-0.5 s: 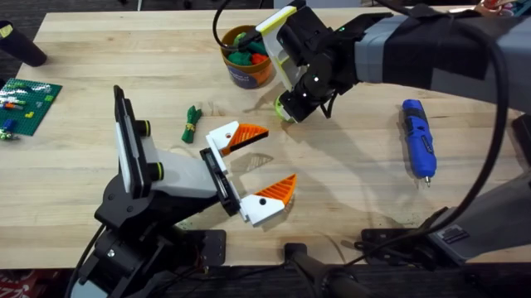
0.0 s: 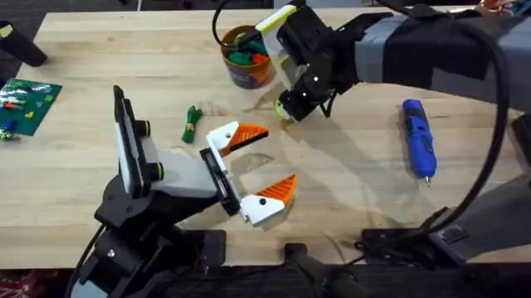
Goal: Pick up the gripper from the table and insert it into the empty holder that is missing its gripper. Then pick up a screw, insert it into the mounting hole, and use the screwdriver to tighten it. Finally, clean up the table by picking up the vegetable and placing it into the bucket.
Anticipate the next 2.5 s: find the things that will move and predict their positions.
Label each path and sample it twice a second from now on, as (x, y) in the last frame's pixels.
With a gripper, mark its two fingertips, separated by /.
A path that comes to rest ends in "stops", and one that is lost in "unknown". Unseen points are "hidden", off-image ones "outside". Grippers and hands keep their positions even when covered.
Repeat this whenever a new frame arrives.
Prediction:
right gripper: (286, 111)/(290, 108) (286, 106)/(293, 103) (271, 115)/(309, 94) (275, 113)/(303, 98) (279, 111)/(296, 101) (283, 108)/(290, 104)

